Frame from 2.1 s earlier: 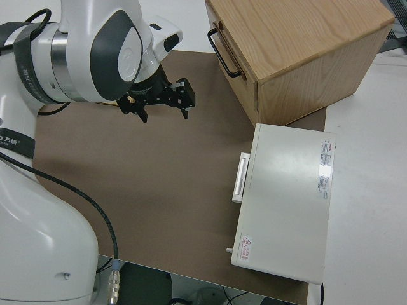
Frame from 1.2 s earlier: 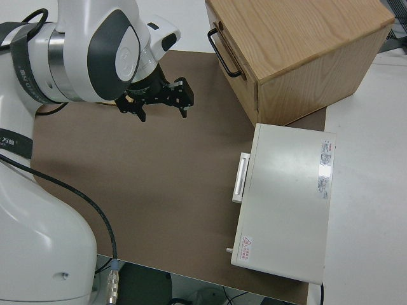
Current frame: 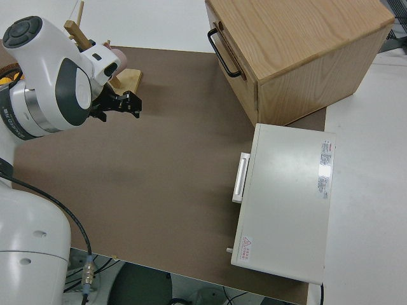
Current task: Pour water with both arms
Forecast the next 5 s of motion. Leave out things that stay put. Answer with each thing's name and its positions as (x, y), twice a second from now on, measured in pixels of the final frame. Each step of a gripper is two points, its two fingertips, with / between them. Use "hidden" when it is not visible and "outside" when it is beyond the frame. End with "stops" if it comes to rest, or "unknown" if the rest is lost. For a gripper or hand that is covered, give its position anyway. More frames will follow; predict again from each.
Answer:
robot's right gripper: (138, 115)/(108, 119) (131, 109)/(103, 113) (136, 104)/(111, 110) (129, 85)/(105, 93) (129, 73)/(106, 81) (127, 63)/(110, 70) (124, 62)/(112, 66) (119, 62)/(116, 63) (120, 61)/(119, 62) (120, 59)/(119, 60) (123, 56)/(122, 57)

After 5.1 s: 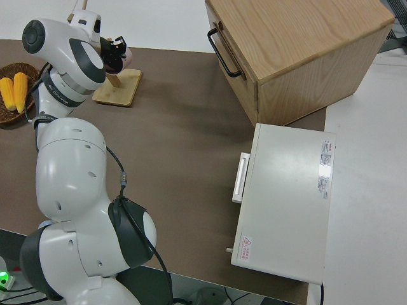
pink mug: (118, 60) (124, 55) (130, 50) (136, 47) (141, 70) (145, 93) (107, 115) (68, 135) (57, 133) (46, 131) (45, 135)
robot's right gripper: (124, 55)/(123, 56) (128, 51)/(127, 52) (134, 46)/(133, 47) (143, 39)/(142, 40) (153, 47)/(151, 48) (157, 88)/(155, 88) (120, 125)/(118, 125) (74, 143)/(73, 143) (60, 141)/(59, 140) (51, 142)/(50, 141) (46, 150)/(45, 149)

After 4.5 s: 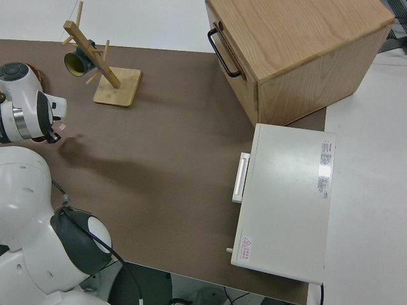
pink mug: (46, 131) (45, 135) (44, 139) stops
robot's left gripper: outside outside outside outside outside outside outside (8, 156)/outside (17, 159)/(2, 157) stops
robot's right gripper: (52, 141)/(51, 141) (46, 150)/(45, 149) (50, 152)/(42, 143) (40, 131)/(24, 111) (71, 118)/(53, 97) (125, 120)/(98, 110) (170, 107)/(139, 106) (191, 99)/(156, 102) (197, 101)/(159, 106) (190, 102)/(153, 108) (186, 102)/(149, 109)

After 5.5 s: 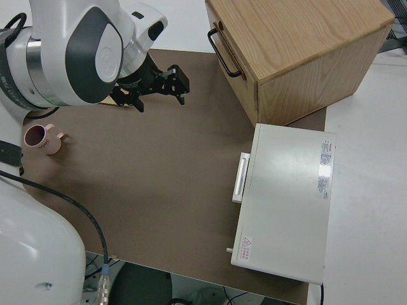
robot's left gripper: (17, 159)/(2, 155) (16, 158)/(0, 155) (15, 156)/outside (12, 162)/outside (10, 163)/outside (11, 162)/outside (11, 160)/outside (10, 161)/outside (11, 158)/outside (16, 161)/(2, 157) (20, 161)/(5, 158)

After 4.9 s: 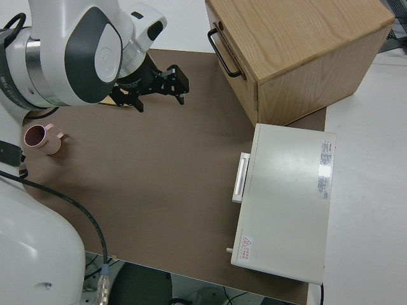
robot's left gripper: (20, 161)/(5, 158) (20, 160)/(5, 157) (6, 141)/outside outside outside outside outside outside outside outside outside

